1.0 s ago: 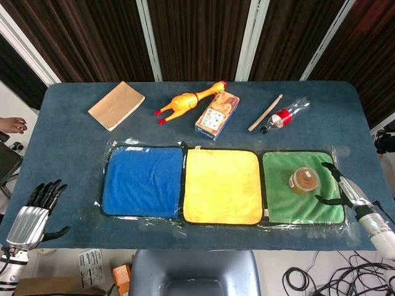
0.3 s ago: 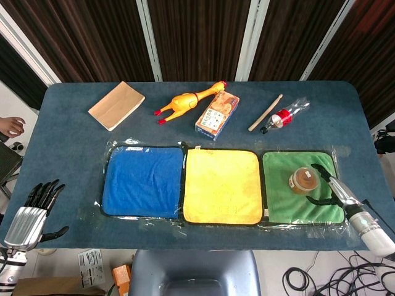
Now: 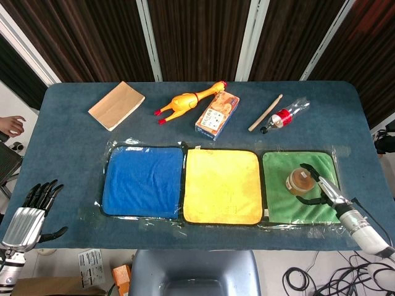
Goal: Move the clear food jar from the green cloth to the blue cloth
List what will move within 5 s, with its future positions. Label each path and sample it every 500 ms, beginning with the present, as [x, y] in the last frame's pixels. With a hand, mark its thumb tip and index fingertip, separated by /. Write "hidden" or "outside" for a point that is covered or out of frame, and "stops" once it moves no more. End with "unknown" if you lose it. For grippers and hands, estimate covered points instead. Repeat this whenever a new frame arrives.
clear food jar: [300, 181] [286, 183] [268, 183] [252, 184] [233, 185] [218, 189] [209, 194] [213, 193] [212, 195] [207, 199] [192, 202]
left robot hand: [67, 228]/[64, 184] [67, 228]/[62, 184] [65, 228]/[60, 184] [64, 228]/[59, 184] [63, 228]/[56, 184] [61, 228]/[54, 184] [60, 230]/[52, 185] [59, 230]/[52, 185] [60, 230]/[52, 186] [59, 232]/[51, 187] [56, 232]/[47, 187]
right robot hand: [296, 197]/[300, 165] [281, 196]/[283, 164] [263, 196]/[264, 163] [247, 197]/[246, 163] [227, 197]/[225, 164] [214, 203]/[209, 169] [203, 209]/[195, 175] [214, 207]/[207, 173] [216, 212]/[213, 178] [204, 214]/[205, 180] [186, 216]/[188, 180]

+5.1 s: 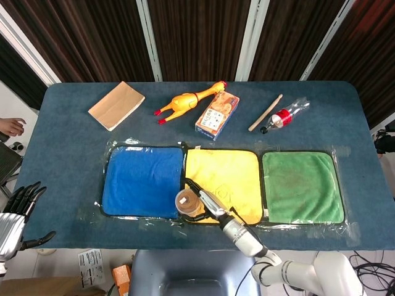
clear food jar: [189, 202] [178, 190] [174, 190] [181, 190] [186, 189] [186, 189] [184, 189] [171, 191] [157, 194] stops
right robot hand: [182, 216]/[184, 180] [172, 203]/[169, 167] [168, 202]/[165, 167] [179, 204]/[175, 169] [192, 204]/[189, 170] [206, 209]/[201, 174] [204, 218]/[197, 182] [190, 221]/[182, 185] [177, 222]/[168, 186] [181, 223]/[173, 186] [227, 217]/[218, 179]

